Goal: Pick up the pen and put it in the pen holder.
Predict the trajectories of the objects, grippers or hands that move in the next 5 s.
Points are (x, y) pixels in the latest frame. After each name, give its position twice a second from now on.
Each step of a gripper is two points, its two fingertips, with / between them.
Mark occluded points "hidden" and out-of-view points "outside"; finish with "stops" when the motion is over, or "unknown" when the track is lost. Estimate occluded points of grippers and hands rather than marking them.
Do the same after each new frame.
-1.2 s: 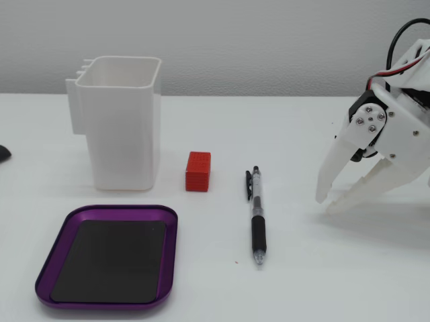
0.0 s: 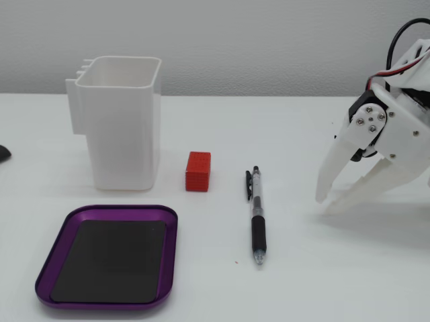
black and clear pen: (257, 215) (257, 215) (257, 215) (257, 215) (257, 215) (257, 215) (264, 215) (258, 135) (214, 62) (154, 30) (106, 11)
white robot gripper: (319, 202)/(329, 213) (301, 157)/(326, 172) (268, 167)/(304, 179) (232, 207)/(275, 212) (228, 217)/(271, 222) (230, 212)/(270, 216) (246, 209)/(273, 213) (247, 132)/(266, 135) (207, 61)/(223, 64) (149, 27)/(163, 32) (103, 1)/(115, 7)

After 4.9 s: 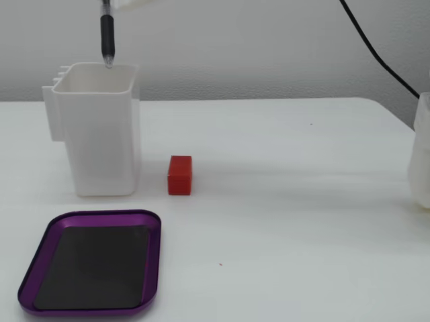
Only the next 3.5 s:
black and clear pen: (106, 3) (103, 42) (100, 81) (97, 112) stops
white robot gripper: (103, 1)/(115, 7) outside outside outside (302, 41)/(327, 76) (298, 139)/(323, 163) (306, 173)/(321, 188) (312, 199)/(318, 208)

